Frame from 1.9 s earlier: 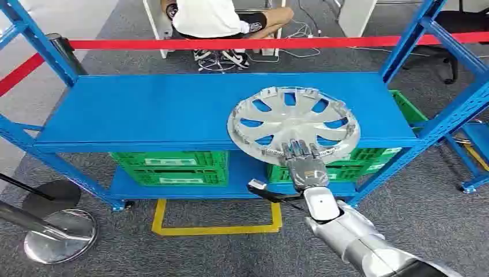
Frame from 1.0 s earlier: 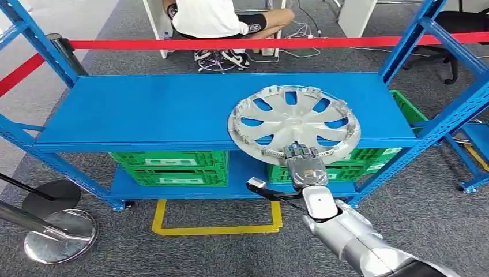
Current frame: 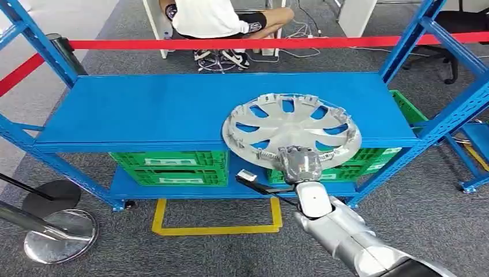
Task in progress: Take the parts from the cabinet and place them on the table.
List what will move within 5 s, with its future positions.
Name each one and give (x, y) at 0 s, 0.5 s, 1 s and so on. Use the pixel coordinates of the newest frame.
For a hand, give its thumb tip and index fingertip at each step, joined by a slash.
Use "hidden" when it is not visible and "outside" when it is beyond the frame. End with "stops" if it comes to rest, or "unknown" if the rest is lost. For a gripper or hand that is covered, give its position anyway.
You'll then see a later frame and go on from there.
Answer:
gray plastic hubcap: (292, 132) (283, 130) (275, 123) (270, 98) (264, 93) (264, 92) (262, 92) (258, 94) (262, 106) (268, 114) (274, 121)
right robot hand: (284, 152)/(282, 148) (278, 149)/(276, 142) (275, 145)/(272, 135) (280, 134)/(278, 119) (280, 132)/(278, 119) (280, 132)/(279, 117) (279, 132)/(277, 117) (277, 133)/(276, 119) (278, 141)/(277, 128) (283, 144)/(282, 132) (287, 147)/(286, 135)

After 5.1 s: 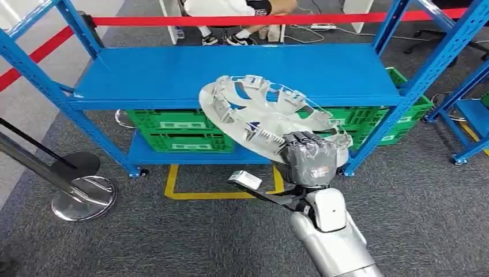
gray plastic hubcap: (275, 122) (271, 121) (269, 123) (273, 124) (265, 122) (267, 124) (268, 123) (268, 124) (270, 125) (270, 125) (276, 124)
right robot hand: (288, 148)/(287, 136) (284, 146)/(282, 135) (281, 145)/(279, 134) (282, 145)/(281, 134) (277, 145)/(274, 133) (278, 146)/(276, 135) (277, 145)/(274, 134) (274, 146)/(271, 135) (274, 146)/(272, 135) (274, 147)/(271, 136) (281, 147)/(278, 136)
human hand (person's left) on the right: outside outside outside outside outside outside outside outside outside (9, 77)/(21, 77) (76, 53)/(89, 57)

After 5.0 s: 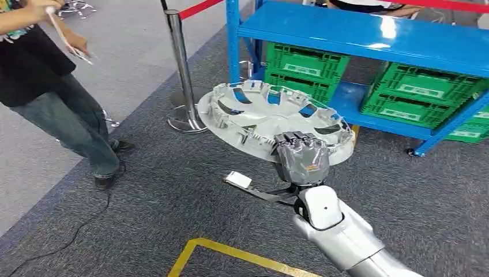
gray plastic hubcap: (276, 124) (283, 126) (285, 126) (283, 126) (283, 124) (282, 124) (268, 125) (263, 121) (270, 119) (280, 119) (294, 123)
right robot hand: (281, 147)/(278, 136) (286, 148)/(283, 138) (288, 149)/(286, 138) (287, 148)/(285, 137) (287, 148)/(284, 137) (286, 148)/(283, 138) (278, 150)/(273, 140) (276, 147)/(272, 137) (283, 144)/(279, 134) (291, 144)/(288, 134) (302, 147)/(300, 136)
human hand (person's right) on the left: (57, 3)/(60, 7) (112, 1)/(114, 5) outside outside (403, 1)/(406, 5) (448, 2)/(452, 7) outside outside outside outside outside
human hand (person's left) on the right: (76, 53)/(89, 57) (129, 46)/(140, 50) (200, 40)/(210, 43) (260, 34)/(266, 37) (328, 35)/(336, 37) (389, 42)/(398, 46) outside outside outside outside outside

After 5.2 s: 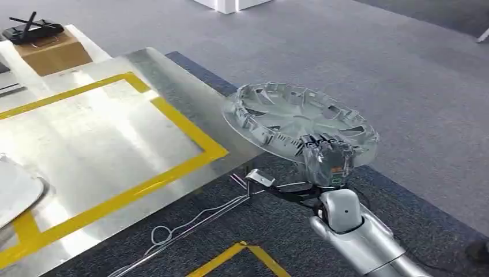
gray plastic hubcap: (300, 126) (300, 137) (312, 142) (311, 145) (301, 150) (302, 149) (303, 148) (305, 147) (305, 146) (307, 146) (309, 145)
white plastic mirror cover: (5, 196) (25, 176) (78, 157) (109, 142) (169, 132) (176, 131) (184, 130) (190, 129) (191, 129) stops
right robot hand: (307, 149)/(305, 138) (305, 158)/(302, 148) (315, 165)/(312, 154) (313, 167)/(309, 157) (307, 172)/(303, 163) (310, 172)/(307, 163) (313, 173)/(310, 163) (316, 173)/(313, 163) stops

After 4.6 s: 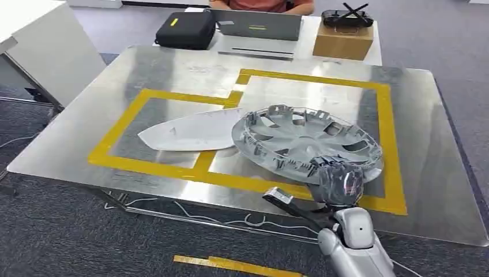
gray plastic hubcap: (307, 146) (310, 145) (313, 144) (314, 144) (316, 145) (316, 144) (317, 143) (317, 141) (318, 141) (315, 149) (313, 155)
right robot hand: (316, 171)/(314, 160) (319, 170)/(316, 160) (321, 170)/(319, 160) (323, 170)/(321, 160) (325, 171)/(323, 161) (323, 171)/(324, 159) (313, 172)/(328, 151) (303, 173)/(333, 143) (301, 170)/(336, 138) (298, 169)/(330, 140) (294, 169)/(328, 136)

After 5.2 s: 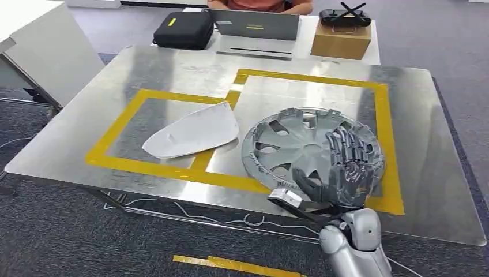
gray plastic hubcap: (313, 155) (314, 155) (315, 156) (317, 156) (320, 157) (322, 159) (305, 150) (298, 135) (298, 118) (301, 103) (313, 99)
white plastic mirror cover: (194, 132) (196, 132) (198, 133) (201, 133) (206, 133) (208, 135) (194, 129) (191, 116) (197, 100) (205, 86) (219, 81)
right robot hand: (294, 169)/(329, 133) (302, 169)/(338, 135) (309, 169)/(346, 136) (315, 169)/(353, 138) (314, 170)/(352, 137) (316, 174)/(356, 142) (323, 175)/(363, 145) (331, 175)/(373, 147) (340, 175)/(383, 150) (347, 176)/(390, 154) (348, 182)/(386, 162)

